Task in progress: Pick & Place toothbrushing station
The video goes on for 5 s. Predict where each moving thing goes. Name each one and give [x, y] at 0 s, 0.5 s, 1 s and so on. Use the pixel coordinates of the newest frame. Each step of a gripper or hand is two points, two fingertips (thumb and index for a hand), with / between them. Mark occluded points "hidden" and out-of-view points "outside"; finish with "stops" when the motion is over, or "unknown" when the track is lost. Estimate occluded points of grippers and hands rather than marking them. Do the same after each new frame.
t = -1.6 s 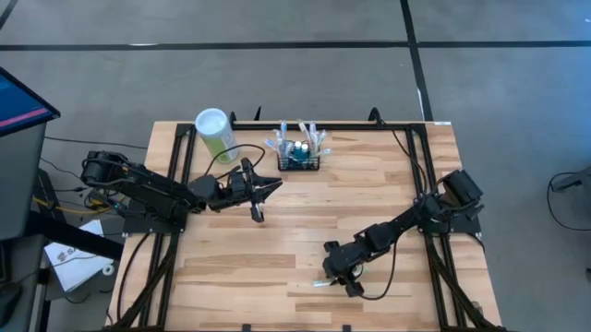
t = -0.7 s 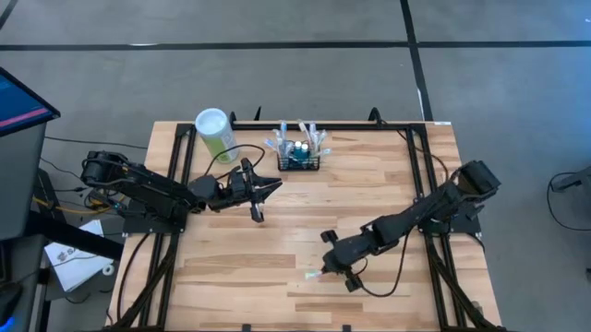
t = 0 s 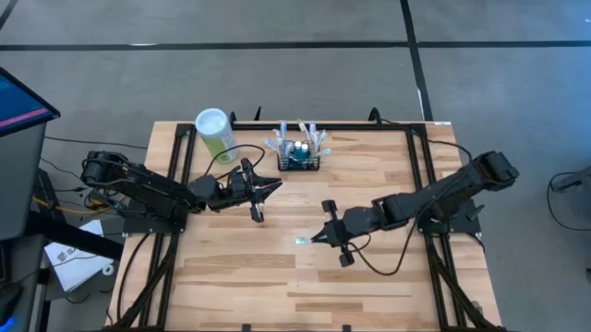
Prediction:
wrapped toothbrush: [315, 241] [315, 217] [315, 193] [302, 179] [302, 170] [302, 168] [301, 167] [300, 166] [294, 158] [283, 144] [272, 130]
robot's left gripper: [282, 180]/[282, 182] [282, 180]/[282, 182] [281, 180]/[282, 182] [282, 175]/[283, 178] [282, 166]/[284, 176] [291, 164]/[293, 173] [301, 161]/[303, 170] [302, 165]/[303, 166] [300, 162]/[300, 162] [279, 149]/[279, 149] [273, 134]/[273, 134]
robot's right gripper: [313, 240]/[313, 240] [324, 226]/[324, 226] [316, 191]/[316, 191] [300, 179]/[300, 179] [298, 168]/[298, 168] [297, 164]/[297, 164] [297, 164]/[297, 164] [297, 164]/[297, 164] [297, 162]/[297, 159] [296, 163]/[296, 160] [294, 178]/[294, 175]

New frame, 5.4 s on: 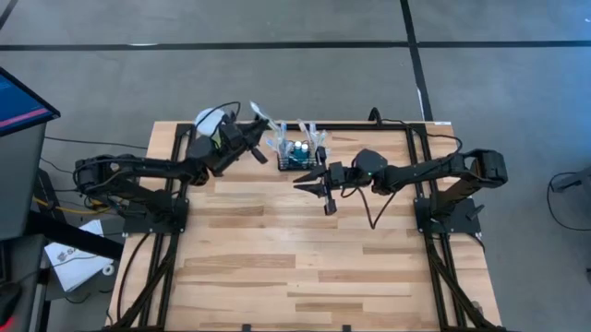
wrapped toothbrush: [266, 117] [260, 108] [266, 114] [271, 121] [275, 127] [275, 131] [275, 132] [275, 132] [275, 137] stops
robot's left gripper: [267, 120]/[268, 120] [261, 109]/[261, 110] [266, 115]/[266, 115] [273, 124]/[273, 124] [276, 128]/[276, 129] [275, 131]/[275, 131] [275, 132]/[275, 133] [276, 133]/[276, 133] [274, 132]/[277, 135] [274, 128]/[277, 131] [274, 125]/[275, 126]

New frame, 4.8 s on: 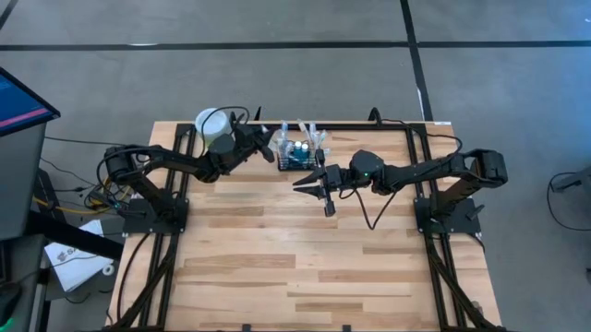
robot's left gripper: [272, 126]/[275, 128] [277, 125]/[278, 125] [281, 126]/[282, 126] [282, 123]/[283, 124] [280, 122]/[285, 127] [277, 116]/[284, 121] [273, 124]/[280, 130] [253, 145]/[257, 154] [240, 162]/[243, 170] [241, 170]/[243, 178] [241, 173]/[243, 181]
robot's right gripper: [294, 189]/[293, 185] [294, 189]/[293, 185] [294, 189]/[293, 185] [294, 189]/[293, 186] [294, 189]/[293, 186] [294, 189]/[293, 186] [296, 175]/[296, 172] [306, 161]/[306, 158] [321, 152]/[321, 149] [354, 150]/[355, 147] [374, 158]/[374, 155]

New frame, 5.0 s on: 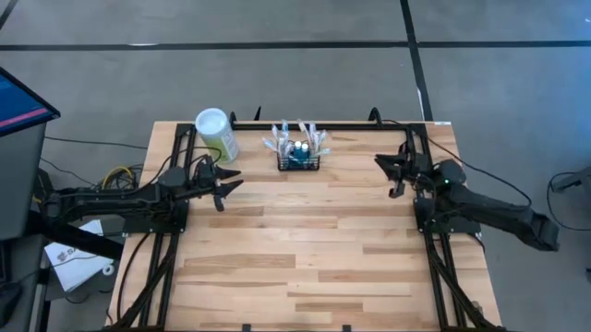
human hand: outside outside outside [277, 286]/[275, 279] [239, 309]/[236, 301] outside outside outside [14, 311]/[1, 300] stops

